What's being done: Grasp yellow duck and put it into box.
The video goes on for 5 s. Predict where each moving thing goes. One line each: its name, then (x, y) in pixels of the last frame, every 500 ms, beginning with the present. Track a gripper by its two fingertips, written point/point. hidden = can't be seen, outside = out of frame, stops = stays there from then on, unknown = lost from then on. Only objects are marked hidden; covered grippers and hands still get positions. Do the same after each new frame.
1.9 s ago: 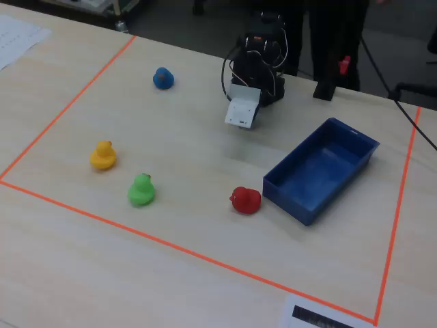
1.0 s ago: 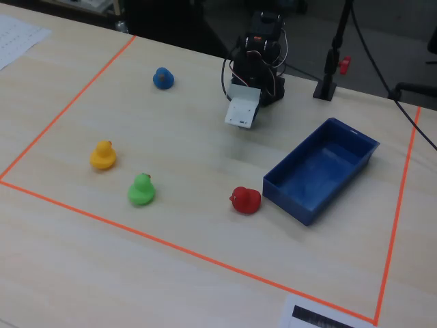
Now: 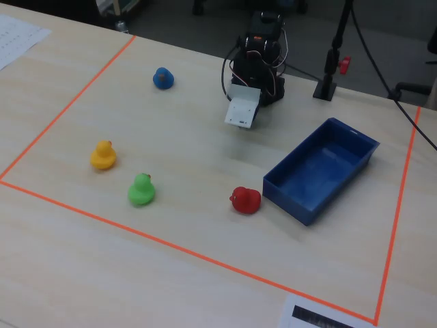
gripper: (242, 128)/(242, 128) (242, 128)/(242, 128) (242, 128)/(242, 128) (242, 128)/(242, 128) (228, 129)/(228, 129) (190, 120)/(190, 120) (136, 114)/(136, 114) (115, 127)/(117, 132) (101, 142)/(104, 148) (99, 152)/(102, 160) (100, 154)/(101, 156)

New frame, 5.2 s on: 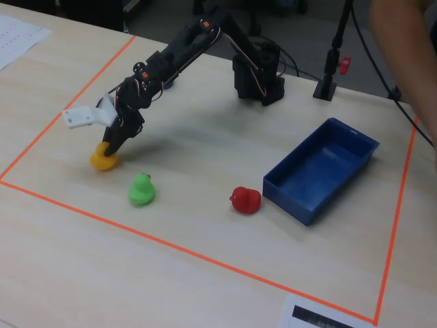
yellow rubber duck: (104, 157) (179, 136) (255, 116) (301, 134) (329, 160) (318, 174) stops
gripper: (102, 152)/(103, 154) (162, 127)/(164, 130) (255, 111)/(258, 112) (313, 117)/(318, 116) (325, 160)/(330, 161) (311, 168)/(330, 171) (271, 137)/(271, 137) (242, 123)/(242, 123) (243, 130)/(243, 130) stops

